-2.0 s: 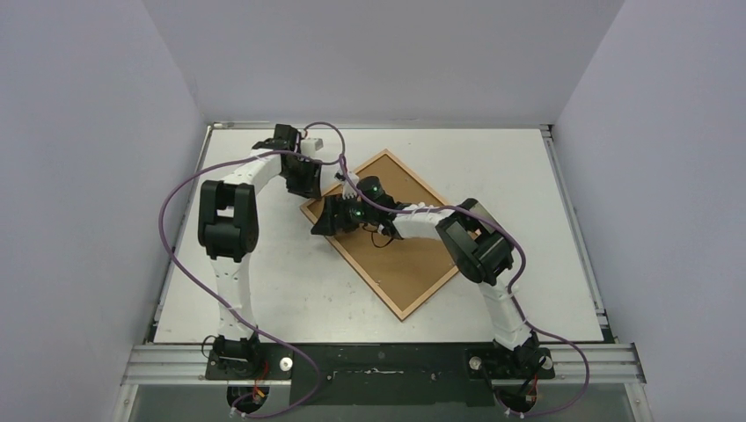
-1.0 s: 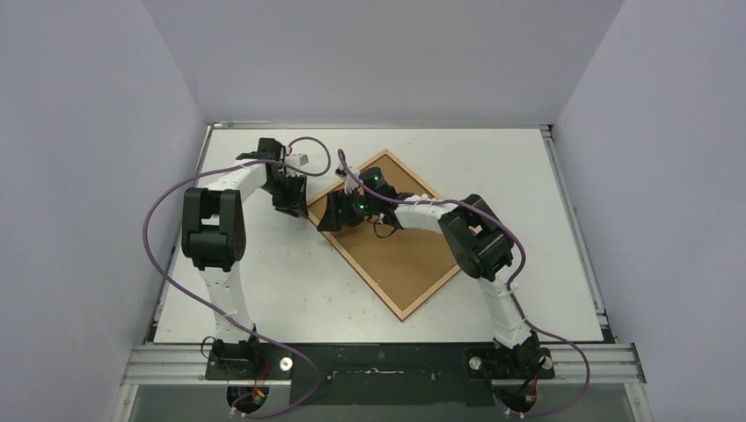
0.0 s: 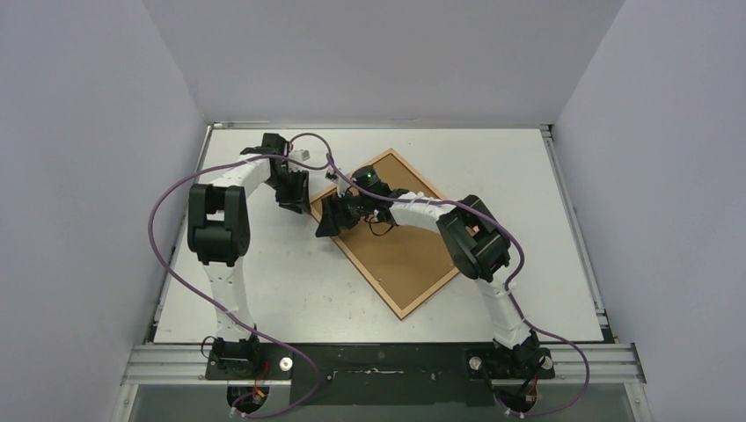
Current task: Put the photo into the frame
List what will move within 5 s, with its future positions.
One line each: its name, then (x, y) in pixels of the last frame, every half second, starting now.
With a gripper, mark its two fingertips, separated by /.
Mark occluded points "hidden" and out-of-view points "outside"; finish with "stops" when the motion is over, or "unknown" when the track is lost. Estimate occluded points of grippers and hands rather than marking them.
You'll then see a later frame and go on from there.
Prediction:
robot's left gripper: (303, 212)/(310, 211) (303, 211)/(310, 210) (304, 211)/(310, 210) (304, 211)/(311, 210) (297, 211)/(311, 209) (315, 165)/(330, 166) (330, 186)/(338, 186) (325, 193)/(330, 194) (317, 208)/(321, 208) (310, 229)/(314, 229) (313, 247)/(318, 248)
robot's right gripper: (316, 235)/(329, 227) (314, 225)/(328, 216) (315, 226)/(329, 217) (316, 237)/(330, 226) (319, 232)/(336, 223) (397, 195)/(424, 201) (429, 248)/(458, 261) (436, 257)/(466, 272) (437, 252)/(465, 268) (440, 213)/(468, 227) (435, 180)/(465, 192)

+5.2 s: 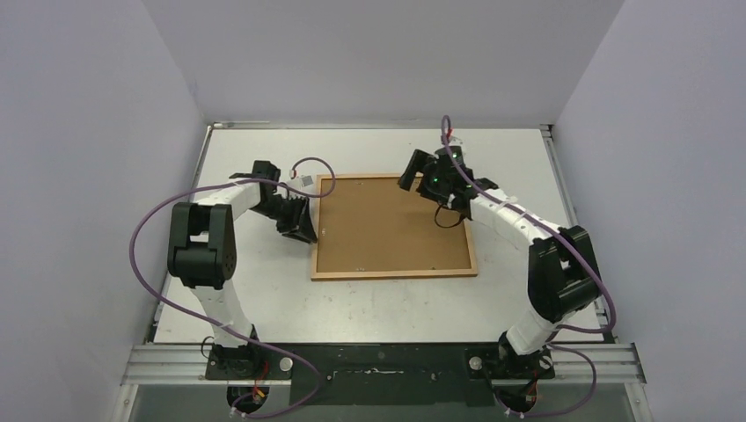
robot's right gripper: (400, 182)/(428, 192) (339, 220)/(362, 228) (319, 218)/(341, 225) (314, 223)/(335, 229) (307, 226)/(328, 232) (303, 225)/(322, 231) stops

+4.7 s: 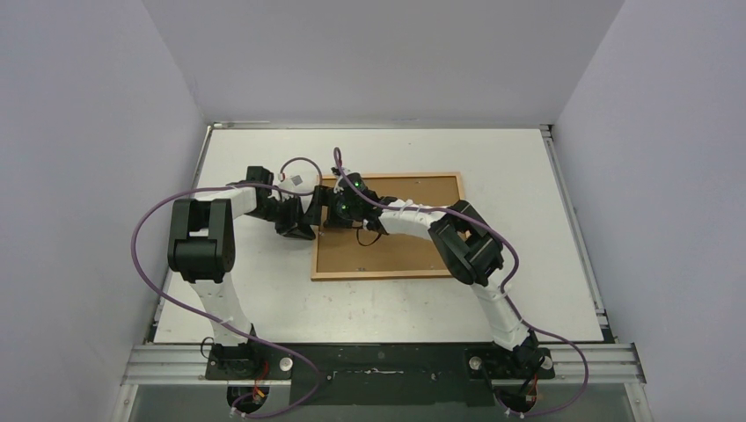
robot's left gripper: (313, 237)/(315, 236) (314, 238)/(316, 237) (314, 238)/(316, 238) (310, 233)/(313, 232) (309, 223)/(312, 222) (313, 236)/(315, 236) (330, 253)/(333, 255) (317, 217)/(324, 223) (304, 203)/(313, 204) (308, 203)/(314, 204) (311, 222)/(315, 222)
robot's right gripper: (301, 223)/(323, 225) (303, 225)/(324, 227) (303, 231)/(322, 233) (319, 207)/(340, 210) (438, 180)/(467, 194) (443, 186)/(468, 201) (427, 156)/(450, 170) (409, 145)/(433, 155) (445, 201)/(471, 216) (432, 228)/(454, 246) (430, 209)/(453, 225)

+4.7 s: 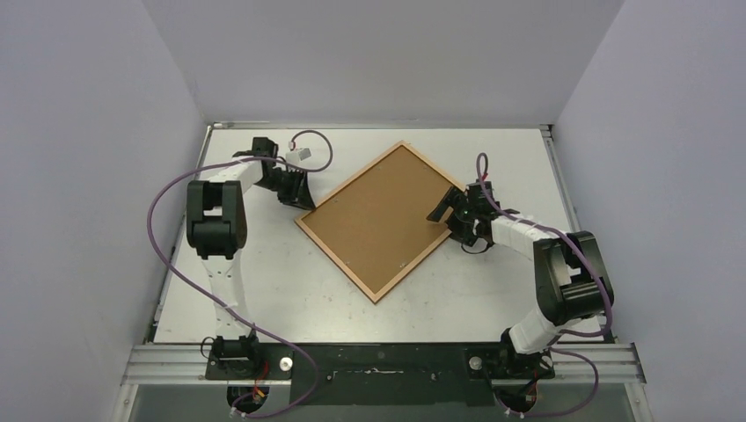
wooden picture frame with brown backing: (388, 217) (389, 221) (390, 225) (390, 227) (390, 227) (390, 227) (390, 227) (392, 229) (397, 234) stops
robot's left gripper: (311, 209)/(315, 209) (312, 240)/(316, 240) (314, 231)/(319, 230) (319, 232)/(322, 231) (320, 232)/(322, 231) (320, 232)/(322, 231) (320, 232)/(322, 231) (320, 232)/(322, 231) (328, 246)/(330, 245) (323, 214)/(330, 212) (342, 205)/(346, 203)
robot's right gripper: (428, 218)/(450, 235) (433, 200)/(458, 215) (364, 201)/(388, 209) (327, 215)/(350, 222) (316, 220)/(338, 228) (312, 219)/(334, 227) (309, 218)/(331, 226) (310, 217)/(332, 225) (367, 178)/(386, 190) (366, 177)/(386, 188) (357, 175)/(376, 187)

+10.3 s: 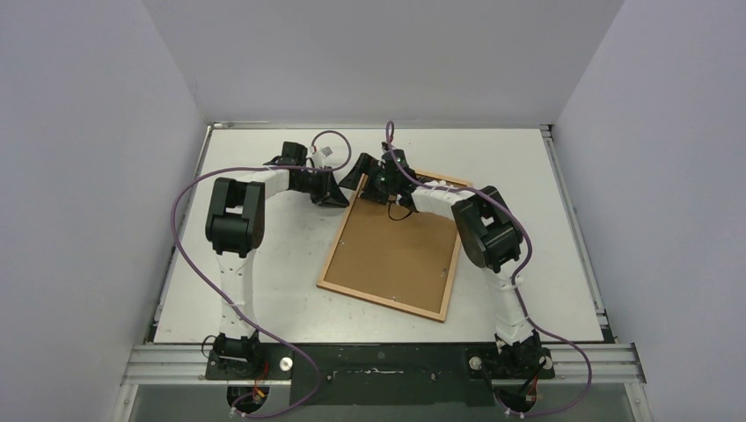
robot's left gripper: (346, 205)/(349, 204) (347, 205)/(349, 204) (346, 205)/(348, 204) (346, 206)/(348, 205) (339, 210)/(343, 208) (334, 215)/(336, 215) (343, 228)/(345, 228) (359, 259)/(360, 259) (361, 261)/(365, 262) (328, 198)/(336, 199) (329, 193)/(338, 192)
robot's right gripper: (340, 185)/(360, 195) (340, 184)/(360, 194) (339, 182)/(359, 193) (339, 181)/(359, 193) (395, 151)/(416, 165) (459, 175)/(482, 192) (446, 173)/(467, 191) (407, 152)/(428, 166) (370, 166)/(392, 177) (412, 134)/(434, 147) (415, 151)/(438, 163)

